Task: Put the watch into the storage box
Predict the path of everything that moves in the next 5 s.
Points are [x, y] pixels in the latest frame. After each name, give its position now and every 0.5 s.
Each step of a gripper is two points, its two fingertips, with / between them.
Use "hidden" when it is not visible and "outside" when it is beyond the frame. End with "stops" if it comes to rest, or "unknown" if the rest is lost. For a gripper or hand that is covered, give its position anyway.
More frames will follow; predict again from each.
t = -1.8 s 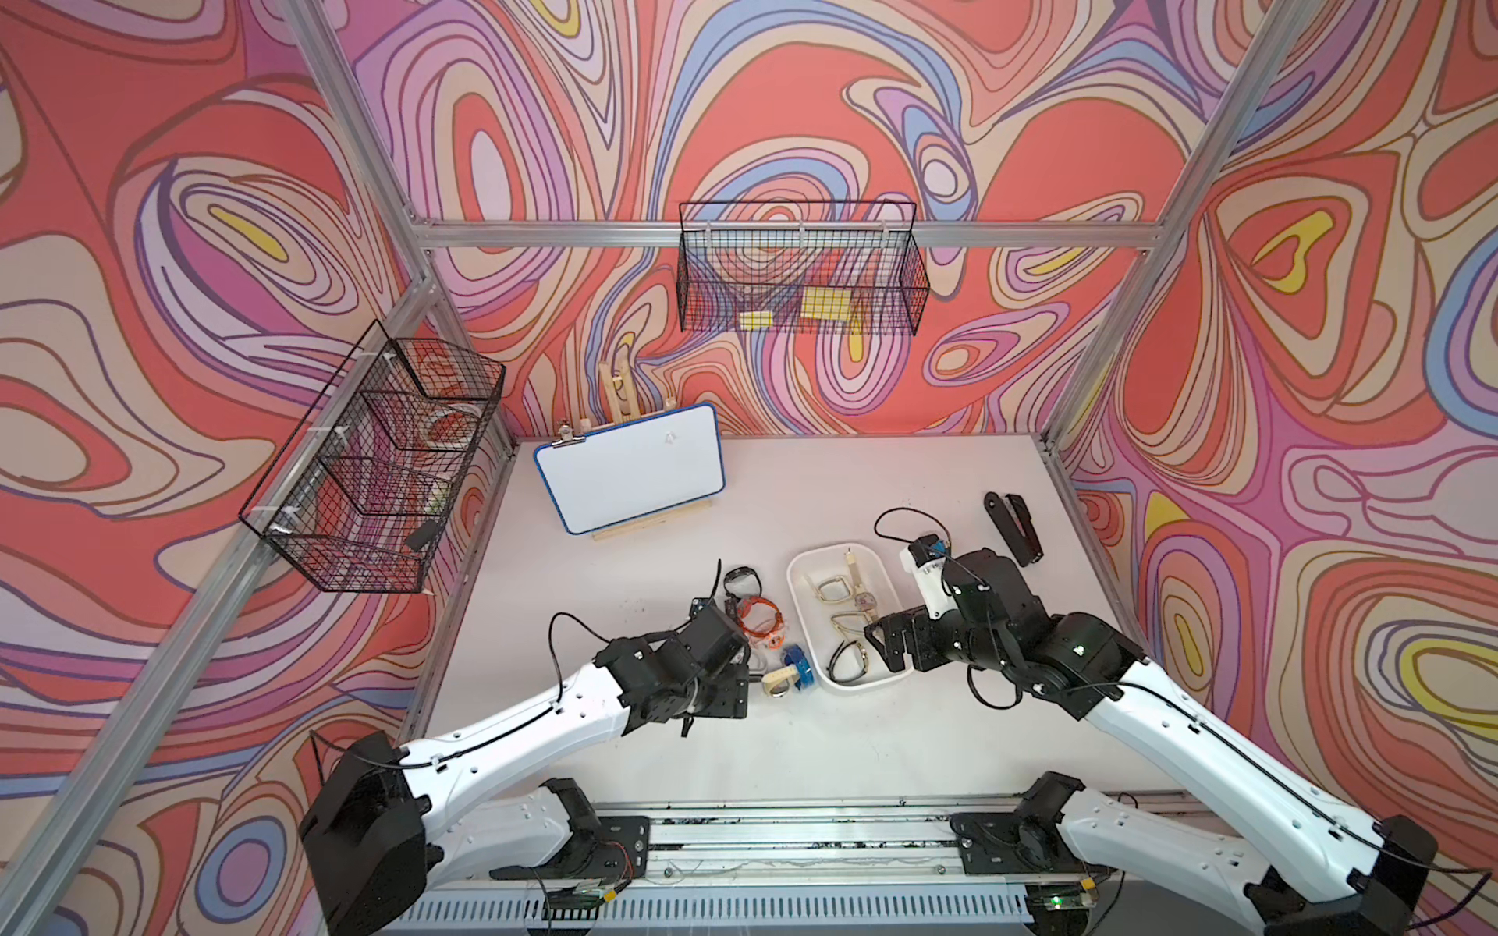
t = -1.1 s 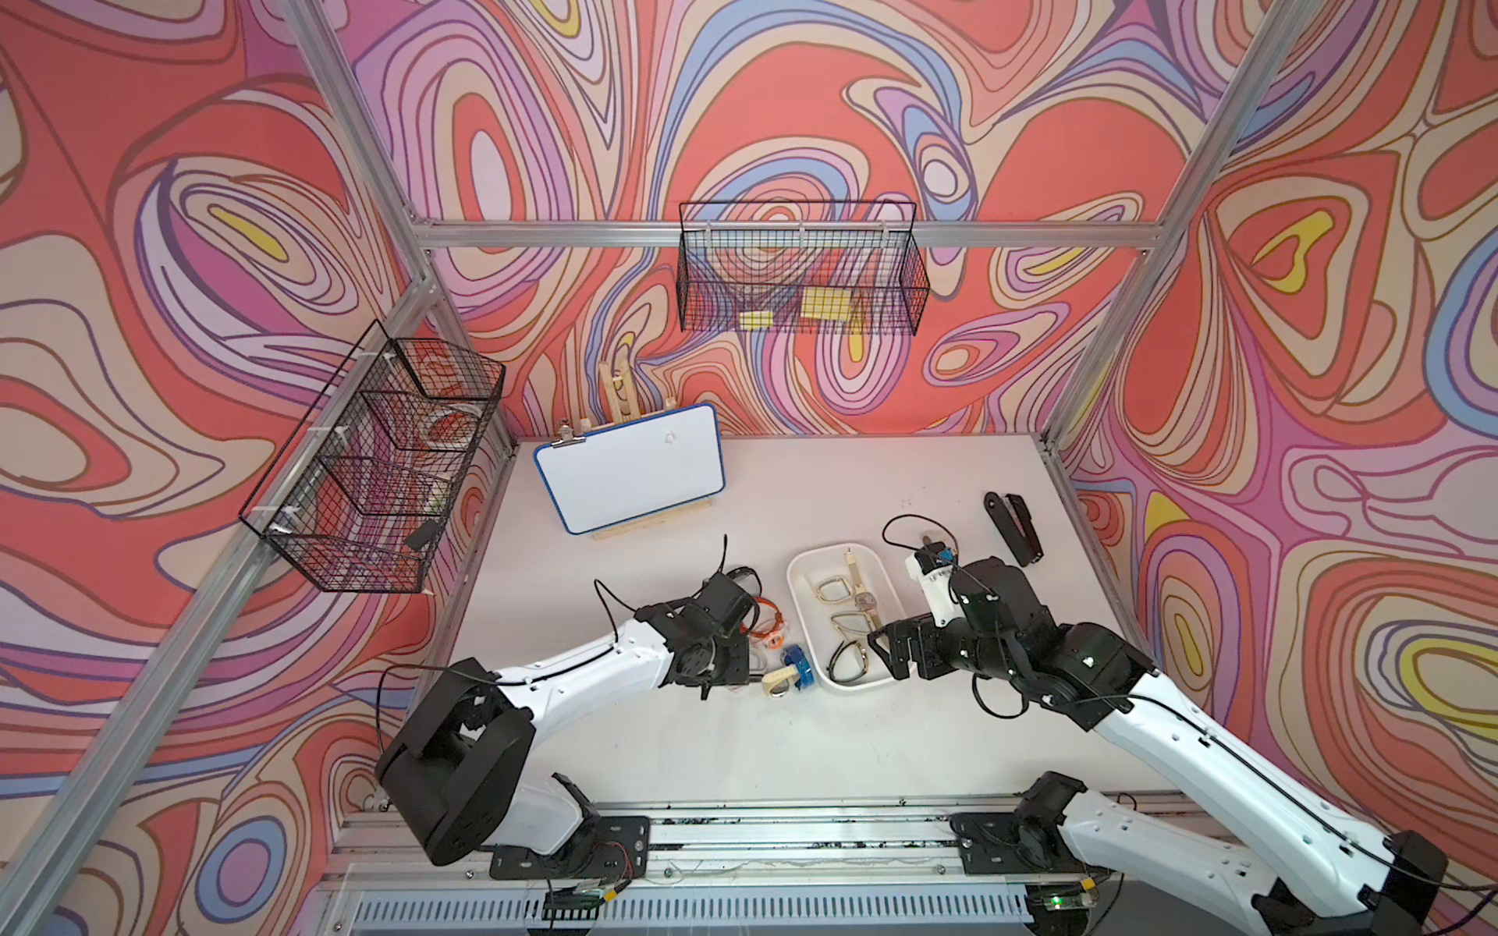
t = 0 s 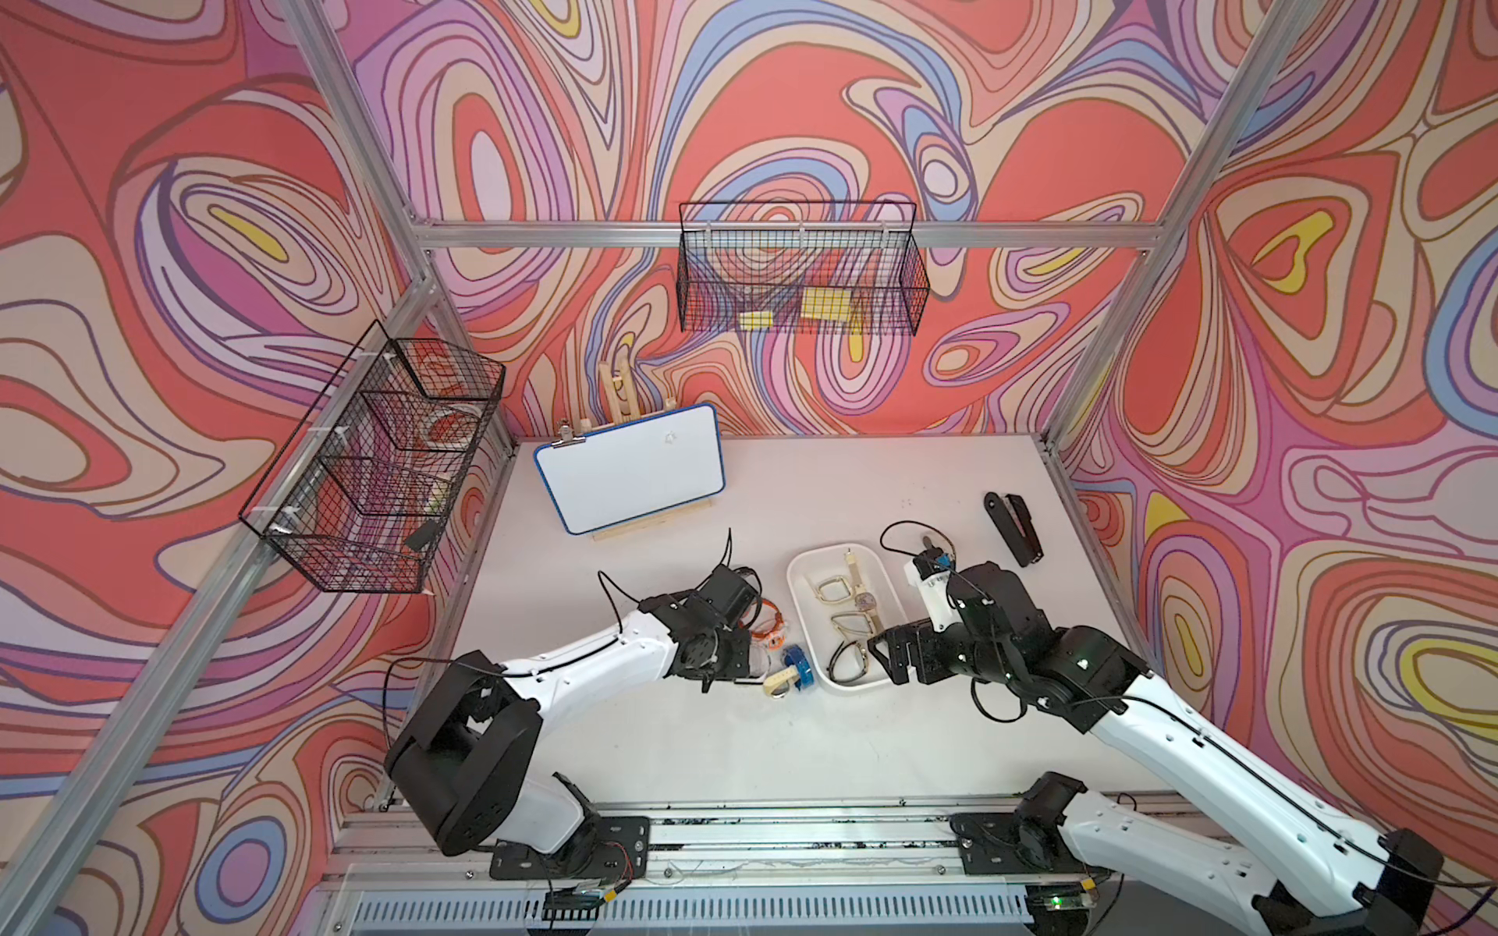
slim metal watch: [742, 681] [734, 689] [777, 648] [837, 619] [827, 611] [816, 619] [819, 624] [819, 625] [819, 625] hidden [819, 625]
robot's left gripper: [729, 664]/[735, 664] [721, 671]/[725, 671] [756, 627]/[760, 628] [838, 596]/[841, 597] [825, 589]/[827, 591] [816, 600]/[818, 602] [803, 595]/[817, 610] [796, 559]/[825, 581] [712, 622]/[771, 650] [651, 672]/[713, 685] [644, 676]/[706, 688]
robot's right gripper: [870, 645]/[923, 629] [867, 644]/[920, 628] [909, 607]/[967, 618] [921, 612]/[974, 631] [917, 607]/[965, 620] [910, 610]/[956, 621] [910, 610]/[955, 621] [904, 610]/[947, 619] [814, 680]/[858, 665] [741, 624]/[789, 607] [758, 602]/[782, 591]

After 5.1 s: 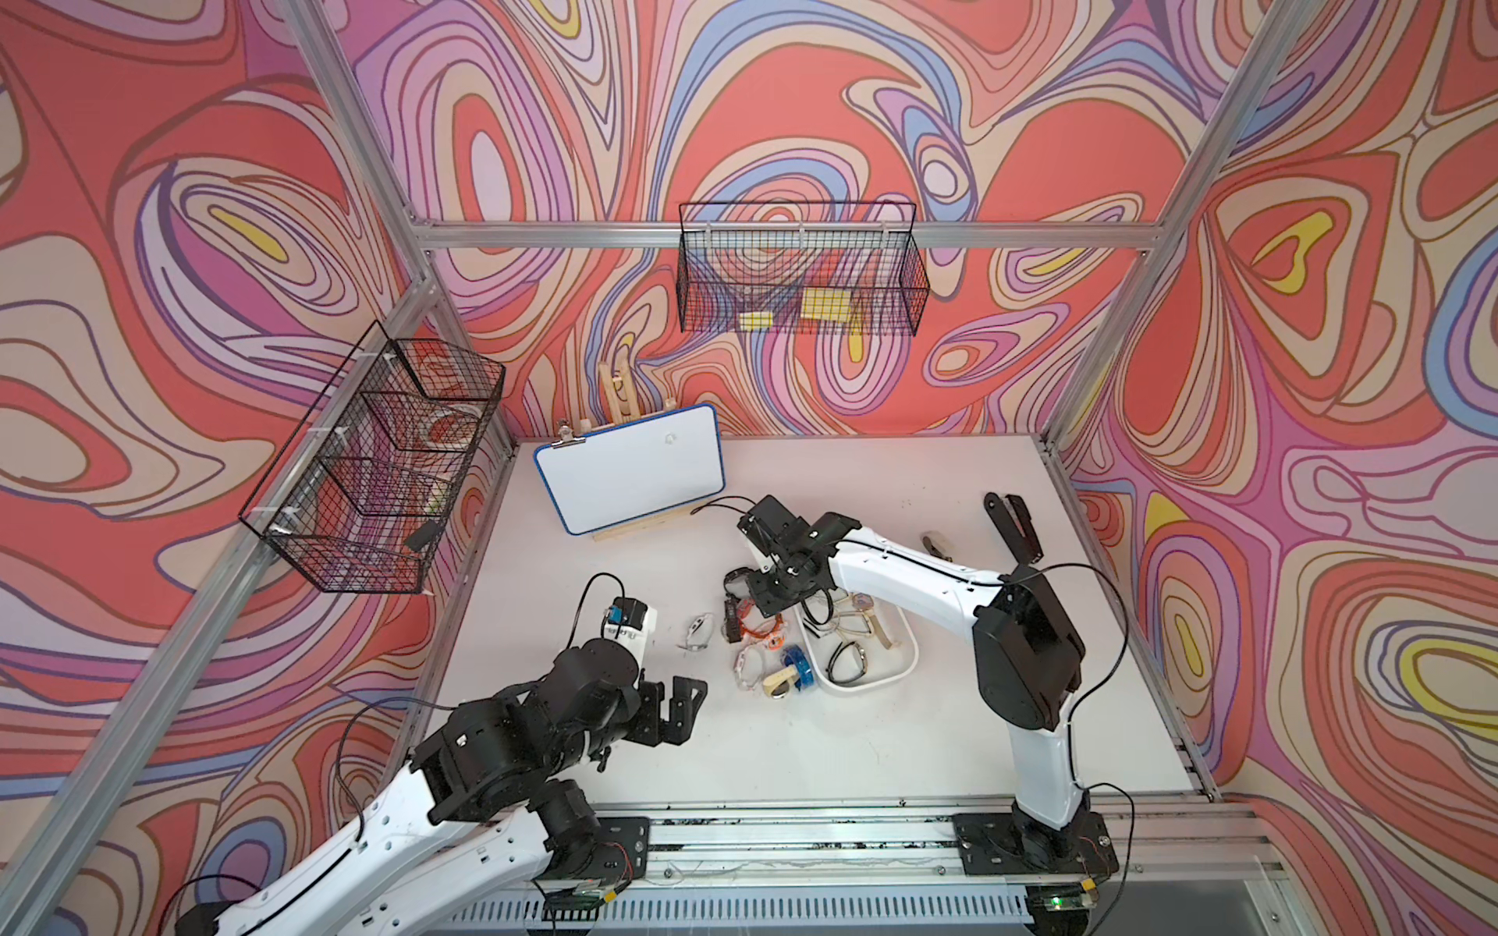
orange watch: [758, 618] [758, 618] [754, 611] [756, 594] [811, 571] stops
robot's left gripper: [645, 676]/[706, 688] [654, 675]/[712, 692] [662, 674]/[719, 697] [666, 673]/[723, 696] [676, 671]/[732, 694] [676, 674]/[732, 698] [678, 675]/[734, 698] [680, 672]/[737, 695] [691, 650]/[752, 669] [699, 622]/[747, 640] [714, 609]/[751, 625]
robot's right gripper: [757, 602]/[780, 591] [763, 604]/[778, 596] [769, 604]/[770, 603] [774, 586]/[777, 584] [841, 557]/[843, 556] [837, 579]/[840, 578] [827, 580]/[838, 576] [824, 557]/[847, 550] [827, 574]/[874, 558] [862, 621]/[903, 603] [865, 629]/[907, 614]

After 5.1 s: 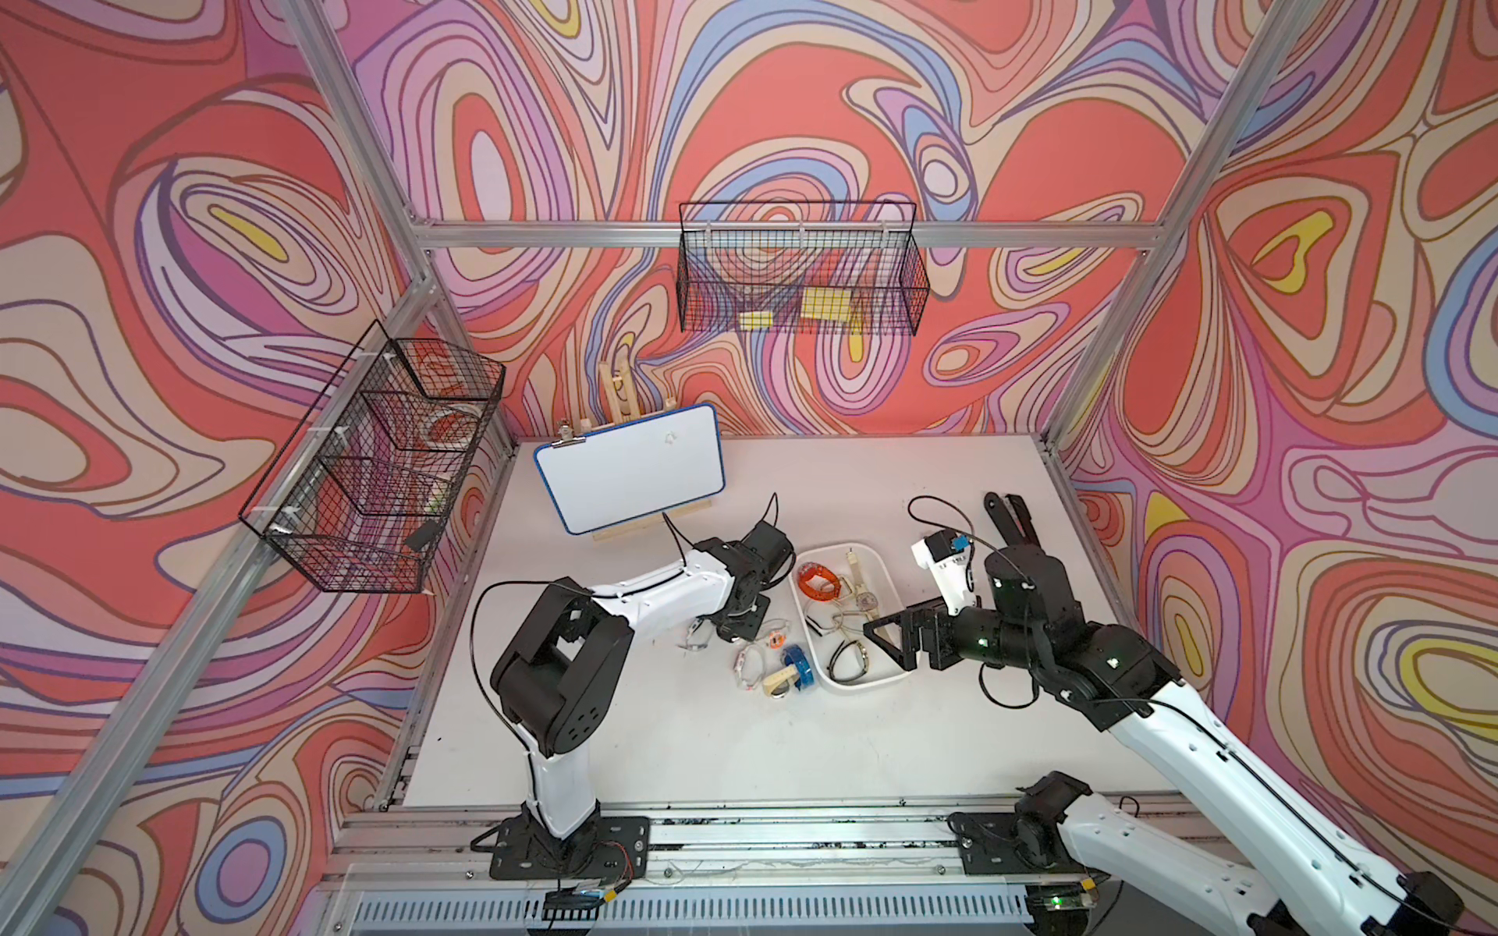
dark brown watch: hidden hidden [749, 629] [750, 633] [751, 638] [751, 639] [754, 640] [776, 637] [829, 622] [864, 629] [868, 631]
robot's left gripper: [715, 610]/[746, 624] [726, 609]/[736, 613] [727, 607]/[736, 609] [738, 630]/[746, 629] [737, 636]/[745, 635] [738, 635]/[746, 635] [742, 635]/[749, 634] [731, 626]/[775, 621] [697, 624]/[753, 620] stops
robot's right gripper: [865, 629]/[908, 613] [866, 630]/[910, 616] [833, 627]/[871, 622] [776, 645]/[810, 644] [757, 638]/[788, 637] [752, 643]/[774, 642] [753, 640]/[761, 639] [767, 642]/[774, 642] [856, 620]/[863, 619] [878, 631]/[884, 628] [881, 631]/[888, 627]

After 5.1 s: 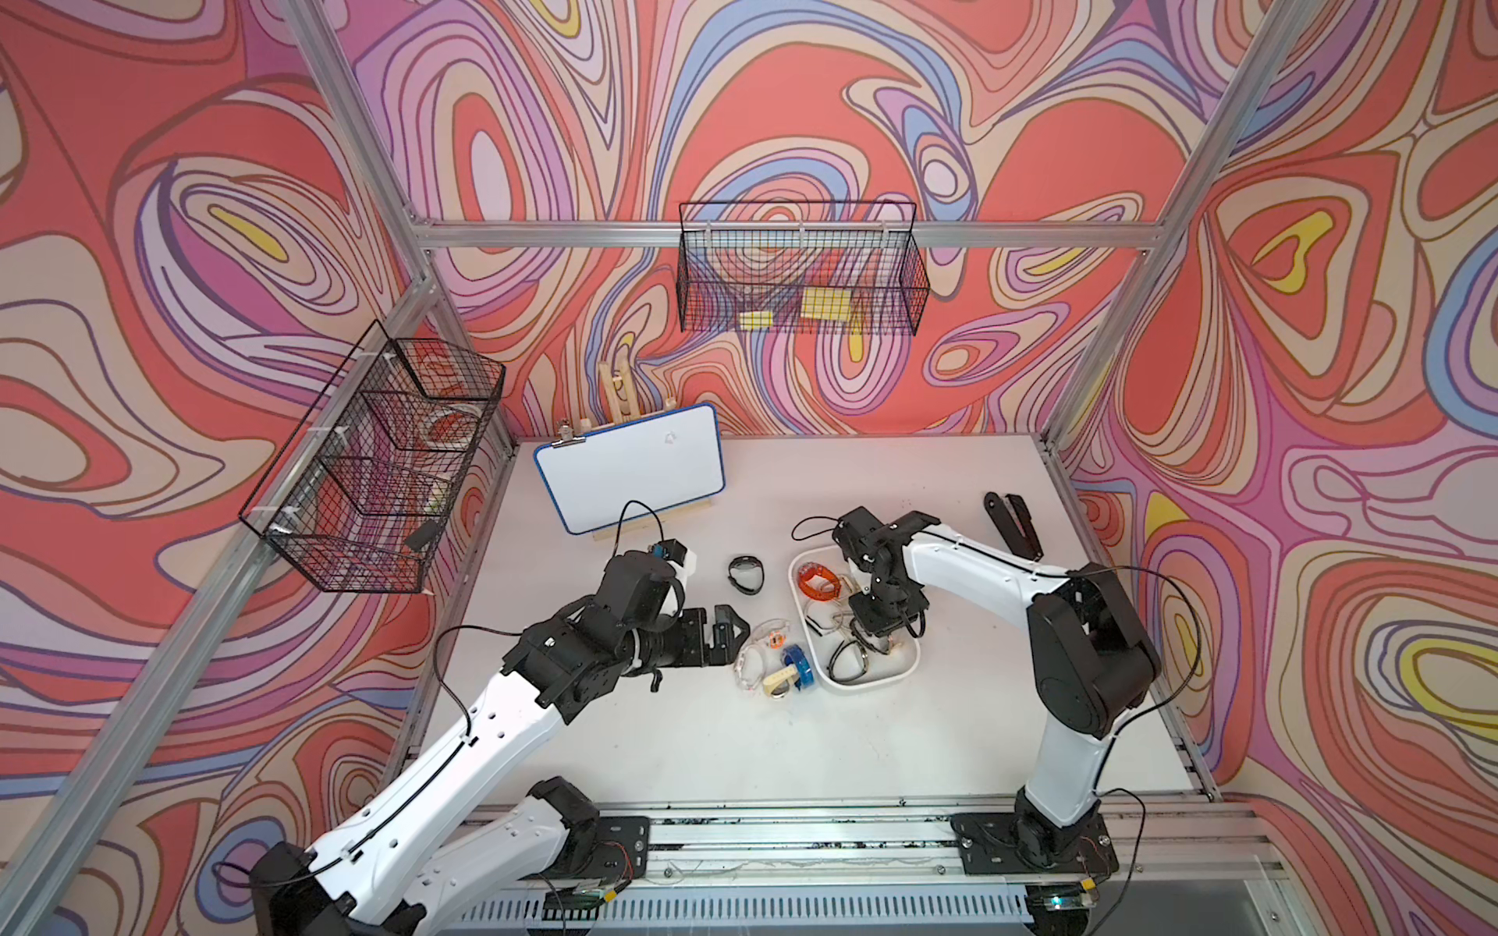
silver watch: hidden hidden hidden hidden [695, 632] [695, 634] [695, 636] hidden hidden [830, 632] [825, 631]
robot's left gripper: [691, 634]/[748, 630] [691, 634]/[748, 631] [684, 643]/[744, 641] [671, 624]/[716, 629] [671, 625]/[710, 636] [674, 618]/[702, 626] [685, 628]/[695, 630] [705, 622]/[714, 624] [807, 601]/[816, 605] [829, 614]/[838, 618] [814, 615]/[825, 621]
robot's right gripper: [878, 632]/[891, 626] [864, 603]/[893, 592] [861, 617]/[911, 599] [864, 652]/[906, 637] stops

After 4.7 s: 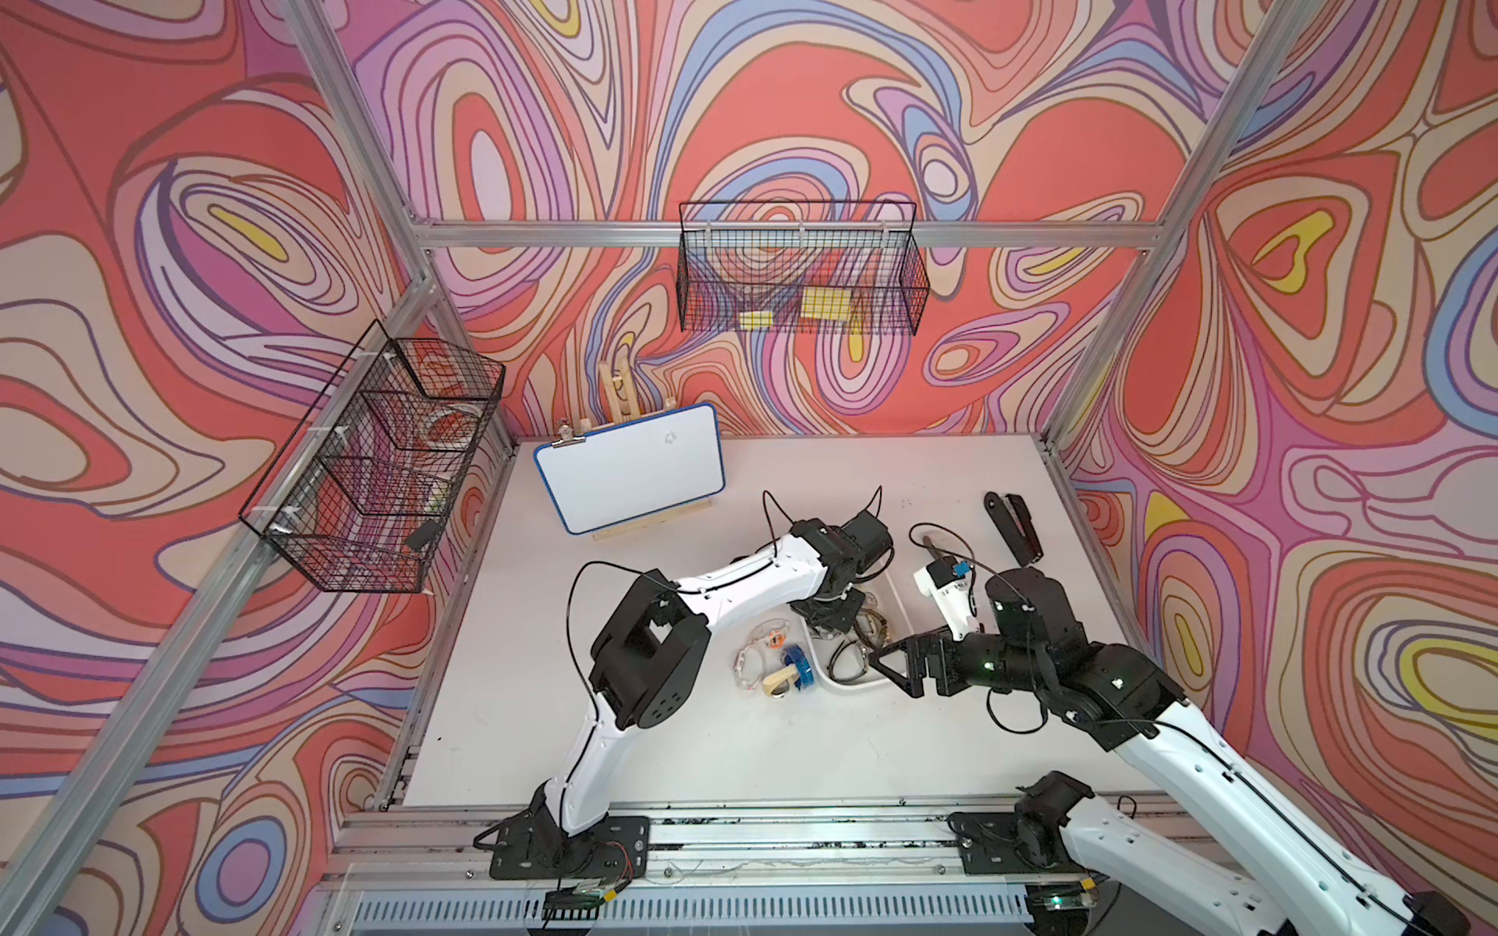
black watch: hidden [744, 573] hidden [744, 573] [744, 573] [744, 573] [746, 571] [757, 561] [838, 550] [847, 569] [859, 590]
robot's left gripper: [822, 615]/[830, 619] [809, 611]/[829, 622] [802, 574]/[841, 592] [699, 595]/[760, 613] [659, 656]/[718, 671] [666, 658]/[724, 674] [670, 656]/[728, 673] [671, 654]/[729, 671] [685, 650]/[741, 669] stops
robot's right gripper: [870, 658]/[912, 645] [870, 659]/[912, 646] [868, 660]/[910, 648] [811, 615]/[856, 606] [746, 565]/[777, 552] [749, 572]/[772, 561] [759, 570]/[763, 568] [768, 553]/[770, 552] [854, 548]/[857, 548] [864, 564]/[866, 563] [876, 580]/[878, 579]

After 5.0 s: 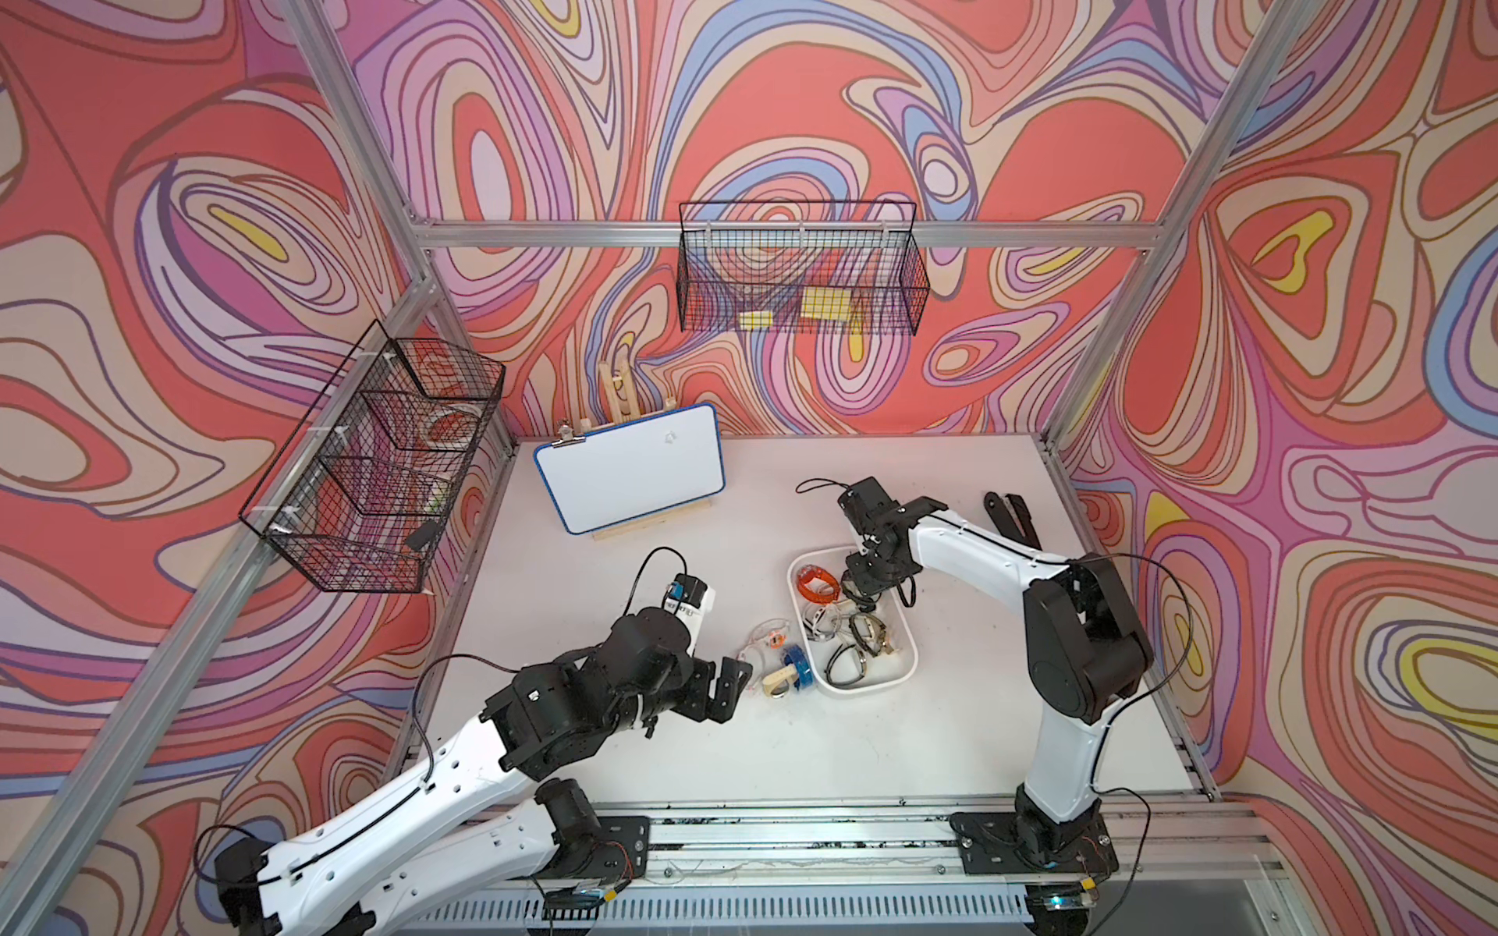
white and orange watch: [763, 648] [763, 648] [763, 648] [763, 648] [763, 648] [763, 649] [758, 658] [773, 646] [788, 634] [806, 640] [824, 651]
robot's left gripper: [695, 651]/[751, 671] [695, 651]/[751, 671] [697, 651]/[754, 672] [705, 665]/[761, 682] [701, 675]/[738, 682] [723, 657]/[758, 665] [734, 650]/[760, 657] [732, 657]/[739, 660] [767, 611]/[775, 613] [842, 630]/[850, 634] [834, 639]/[842, 643]
robot's right gripper: [876, 580]/[878, 579] [872, 583]/[882, 579] [862, 557]/[882, 552] [845, 600]/[890, 588] [862, 638]/[901, 626] [863, 649]/[901, 638] stops

